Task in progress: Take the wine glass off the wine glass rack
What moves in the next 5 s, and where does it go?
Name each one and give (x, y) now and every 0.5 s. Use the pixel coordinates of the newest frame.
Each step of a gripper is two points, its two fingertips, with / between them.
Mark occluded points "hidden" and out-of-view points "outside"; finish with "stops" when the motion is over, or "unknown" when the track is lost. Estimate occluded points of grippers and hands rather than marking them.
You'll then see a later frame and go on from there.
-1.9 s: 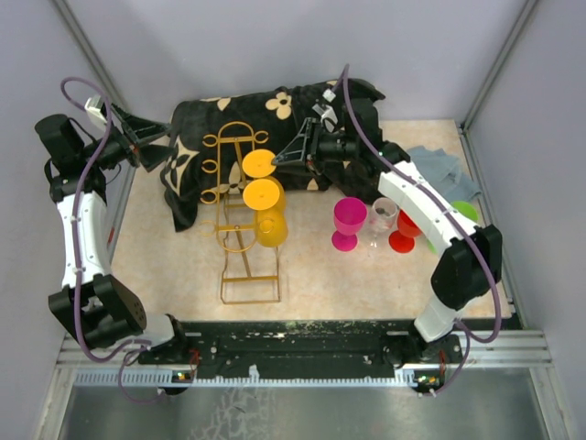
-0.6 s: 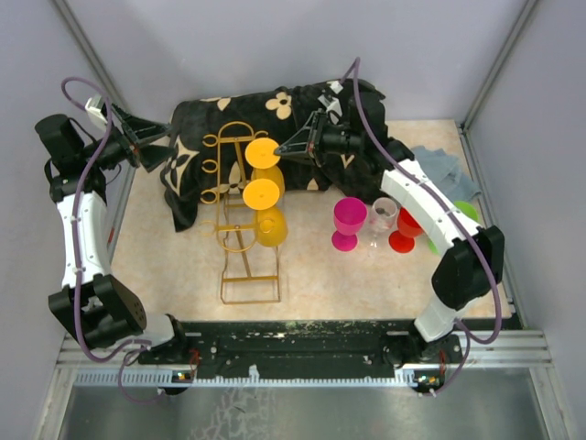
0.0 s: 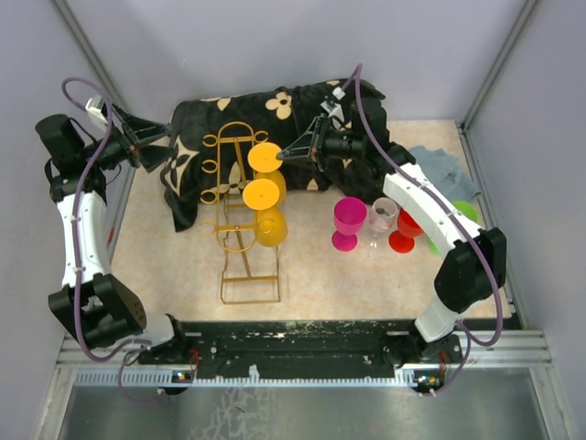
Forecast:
orange wine glass: (268, 173) (281, 178) (329, 158) (334, 63) (265, 50) (251, 54) (240, 59) (228, 62) (218, 58) (225, 78) (299, 123)
robot's left gripper: (175, 149)/(173, 128) (175, 149)/(173, 128) (172, 139)/(169, 119) (197, 91)/(197, 82) (207, 67)/(202, 59) (206, 64)/(198, 64) (210, 65)/(203, 66) (205, 73)/(205, 73) (199, 66)/(199, 66) (201, 90)/(201, 90) (267, 123)/(267, 123)
robot's right gripper: (278, 157)/(278, 157) (288, 160)/(288, 160) (341, 140)/(341, 140) (359, 52)/(359, 52) (307, 45)/(306, 45) (294, 49)/(294, 50) (283, 55)/(283, 55) (286, 61)/(285, 61) (319, 78)/(298, 87) (335, 93)/(337, 99) (387, 118)/(413, 138)

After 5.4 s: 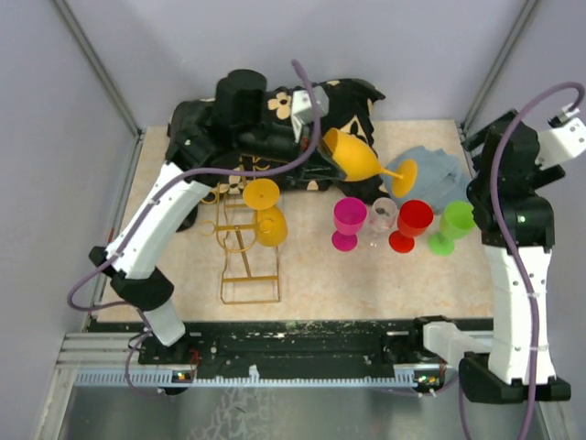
orange wine glass: (363, 161) (398, 219) (394, 240) (384, 251) (375, 262) (366, 269) stops
robot's left gripper: (345, 174)/(345, 174) (383, 233)/(383, 233) (381, 252)/(381, 252) (375, 267)/(375, 267) (364, 275)/(364, 278) (367, 257)/(363, 283) (381, 229)/(378, 261) (269, 76)/(299, 106) (140, 118)/(169, 112) (169, 160)/(176, 144) (179, 161)/(180, 146)
robot's right gripper: (487, 136)/(515, 169) (513, 151)/(542, 188) (507, 156)/(537, 193) (504, 162)/(533, 200) (500, 163)/(529, 200) (495, 165)/(525, 202) (491, 154)/(521, 189) (413, 77)/(437, 97) (318, 125)/(330, 142) (289, 172)/(296, 185) (277, 190)/(282, 198)

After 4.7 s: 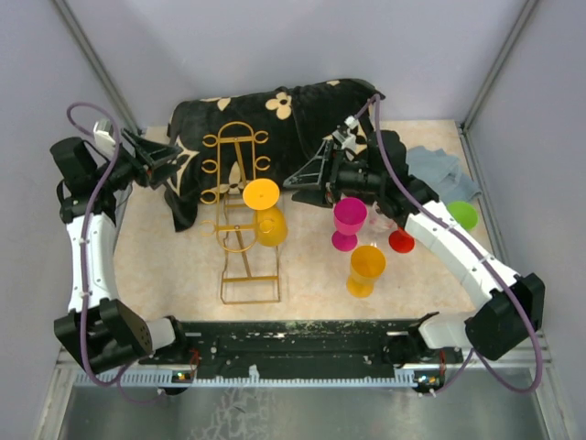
orange wine glass: (266, 214) (266, 214) (266, 213) (262, 206) (266, 204) (272, 202) (298, 185) (356, 122) (357, 113) (357, 103) (353, 94)
robot's left gripper: (178, 165)/(180, 148) (180, 161)/(180, 146) (180, 161)/(181, 147) (180, 161)/(181, 147) (180, 161)/(181, 145) (180, 161)/(181, 145) (177, 152)/(177, 136) (195, 75)/(194, 68) (292, 90)/(287, 85) (321, 96)/(309, 94) (323, 96)/(313, 97)
robot's right gripper: (284, 184)/(292, 196) (275, 192)/(280, 200) (275, 194)/(278, 198) (273, 194)/(273, 195) (276, 192)/(276, 193) (286, 189)/(286, 189) (303, 189)/(303, 189) (373, 114)/(373, 114) (389, 98)/(389, 98) (406, 116)/(406, 116) (399, 111)/(398, 111)

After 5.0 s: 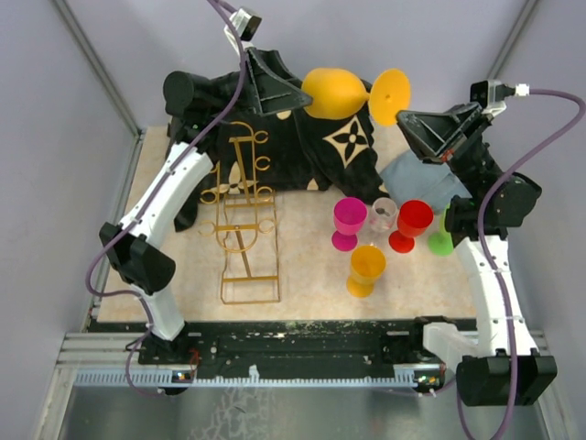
orange wine glass: (353, 94) (334, 96) (333, 140) (335, 192) (334, 243) (321, 250) (323, 257) (326, 261) (324, 263) stops
robot's left gripper: (323, 96)/(313, 97) (305, 103)/(305, 103) (307, 149)/(307, 149) (314, 208)/(314, 208) (317, 260)/(317, 260) (306, 265)/(306, 265) (312, 270)/(312, 270) (313, 275)/(313, 275) (319, 274)/(319, 274) (326, 254)/(317, 284) (363, 180)/(365, 221)
robot's right gripper: (399, 111)/(398, 111) (398, 113)/(393, 114) (407, 111)/(401, 121) (422, 125)/(441, 146) (428, 141)/(451, 164) (425, 147)/(449, 170) (422, 154)/(445, 176) (422, 155)/(445, 177) (422, 161)/(446, 183) (421, 161)/(446, 184) (434, 156)/(461, 182)

